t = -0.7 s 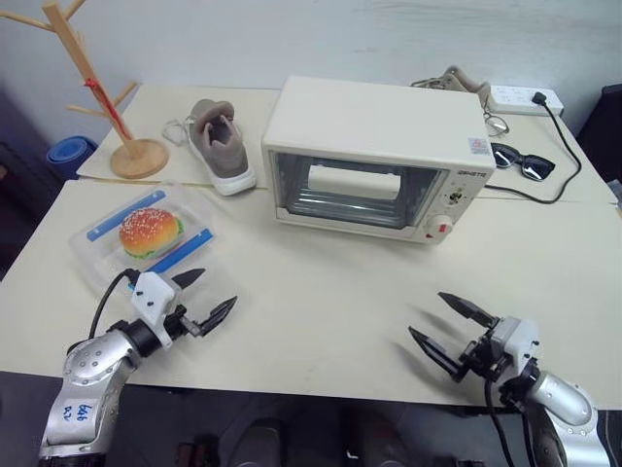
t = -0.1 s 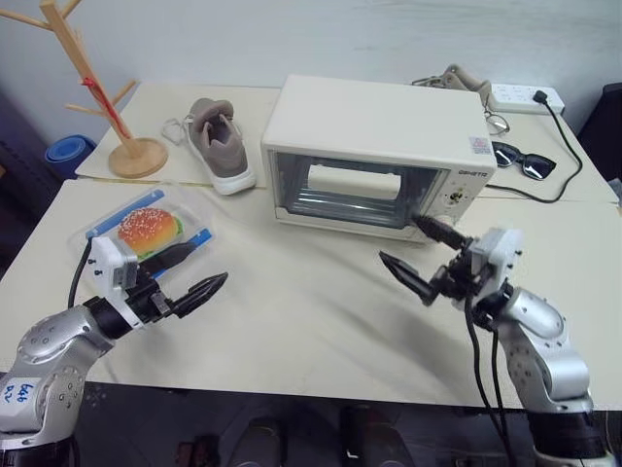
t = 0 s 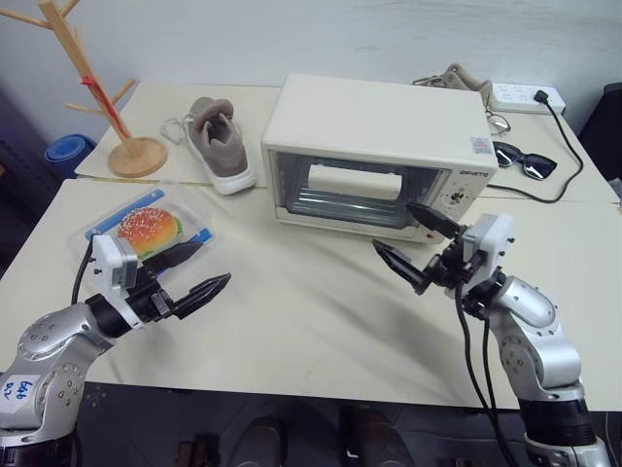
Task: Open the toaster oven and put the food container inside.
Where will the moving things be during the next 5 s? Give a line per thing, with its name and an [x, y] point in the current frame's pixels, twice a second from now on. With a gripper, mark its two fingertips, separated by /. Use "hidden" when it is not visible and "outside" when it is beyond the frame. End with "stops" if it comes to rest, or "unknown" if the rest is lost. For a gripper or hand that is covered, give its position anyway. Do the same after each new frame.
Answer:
glass toaster oven door with white handle: [351, 193] [351, 193] [350, 197] [348, 209] [345, 223] [336, 258] [334, 267] stops
clear food container with blue clips and burger: [142, 238] [142, 238] [142, 238] [142, 238] [142, 238] [142, 238] [142, 238] [142, 238] [141, 240] [140, 246] [139, 251]
left gripper: [203, 243]/[231, 273] [212, 241]/[239, 273] [222, 230]/[244, 256] [234, 203]/[247, 217] [259, 186]/[264, 189] [288, 241]/[290, 245] [231, 243]/[250, 260] [100, 254]/[111, 265] [23, 263]/[26, 268] [53, 260]/[55, 265] [83, 257]/[85, 261]
right gripper: [372, 240]/[405, 204] [367, 240]/[402, 204] [361, 248]/[394, 210] [353, 270]/[382, 226] [348, 292]/[370, 243] [406, 330]/[434, 288] [398, 296]/[429, 250] [369, 297]/[388, 241] [352, 303]/[365, 243] [355, 296]/[372, 241] [357, 289]/[380, 238]

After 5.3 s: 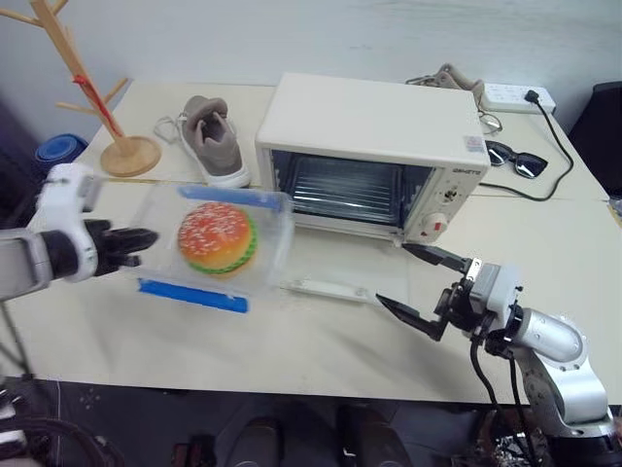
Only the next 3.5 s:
clear food container with blue clips and burger: [212, 243] [323, 249] [324, 246] [340, 243] [352, 200] [344, 183] stops
left gripper: [156, 233]/[158, 236] [266, 231]/[268, 234] [265, 205]/[267, 209] [276, 284]/[277, 288] [301, 222]/[303, 226] [301, 210]/[303, 214] [202, 259]/[212, 306] [206, 232]/[226, 272]
right gripper: [375, 294]/[400, 245] [379, 297]/[409, 250] [392, 301]/[420, 258] [355, 322]/[357, 318] [364, 253]/[366, 249] [363, 222]/[366, 218] [445, 284]/[447, 281] [393, 279]/[395, 276]

